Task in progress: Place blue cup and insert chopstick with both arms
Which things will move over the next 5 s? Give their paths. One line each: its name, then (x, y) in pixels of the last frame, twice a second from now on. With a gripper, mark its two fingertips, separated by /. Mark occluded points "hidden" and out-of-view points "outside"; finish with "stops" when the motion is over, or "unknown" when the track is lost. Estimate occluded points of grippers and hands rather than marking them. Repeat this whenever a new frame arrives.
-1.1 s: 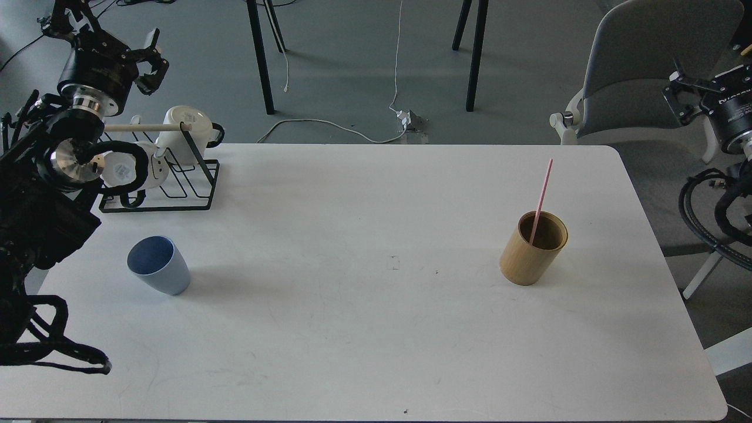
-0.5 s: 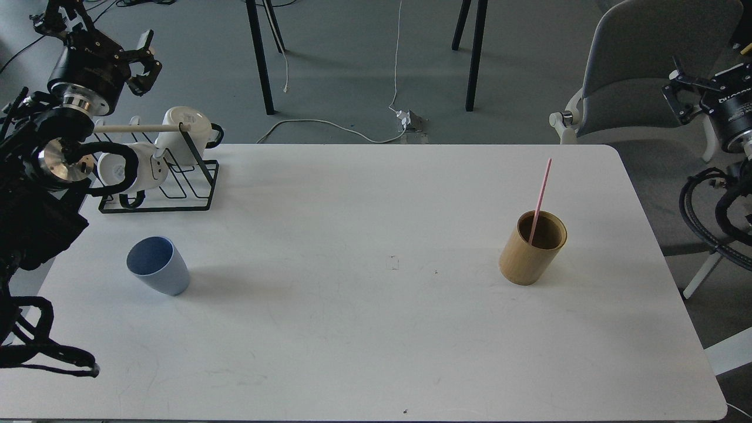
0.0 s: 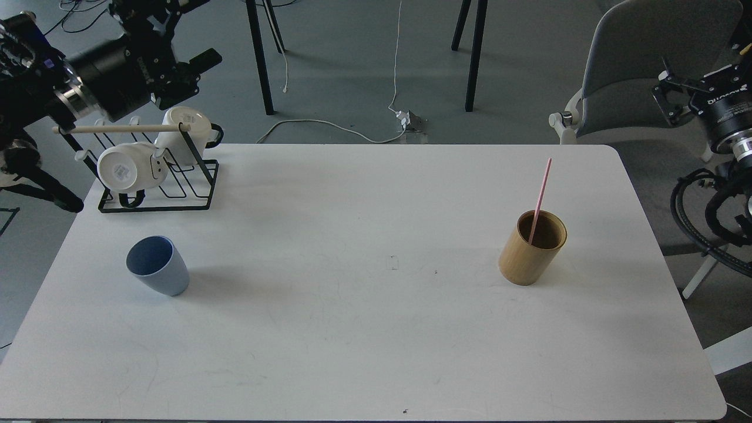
blue cup: (159, 266) (159, 266) (159, 266) (164, 271) (245, 264) (332, 256) (399, 251) (392, 263) stops
robot's left gripper: (203, 5)/(216, 61) (192, 199)/(157, 190) (148, 245)/(122, 234) (150, 251)/(142, 248) (159, 249)/(158, 248) (317, 167)/(316, 166) (399, 240)/(398, 238) (387, 243)/(385, 240) (395, 248)/(381, 232) (409, 174)/(377, 161) outside/(301, 9)
robot's right gripper: (734, 22)/(665, 55) (748, 11)/(676, 42) outside/(682, 40) outside/(689, 39) outside/(693, 38) outside/(709, 32) outside/(743, 24) outside/(748, 23) outside/(751, 26) outside outside/(722, 40)

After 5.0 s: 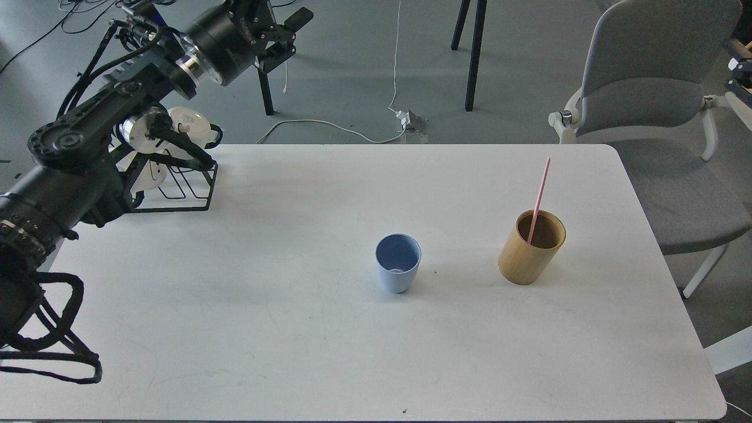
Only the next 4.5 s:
pink chopstick: (537, 216) (537, 216) (537, 216) (537, 213) (547, 173) (512, 81) (414, 176) (414, 199) (401, 227) (390, 231)
robot's left gripper: outside/(301, 9) outside/(220, 12) outside/(215, 26) outside/(213, 28) outside/(207, 25) outside/(204, 24) outside/(206, 29) stops
robot's right gripper: outside/(722, 40) (620, 71)/(644, 97) (533, 183)/(560, 182) (526, 201)/(528, 200) (555, 157)/(555, 157) (509, 50)/(509, 50) (414, 162)/(414, 162) (410, 182)/(411, 182) (396, 204)/(409, 201) (409, 117)/(443, 119)

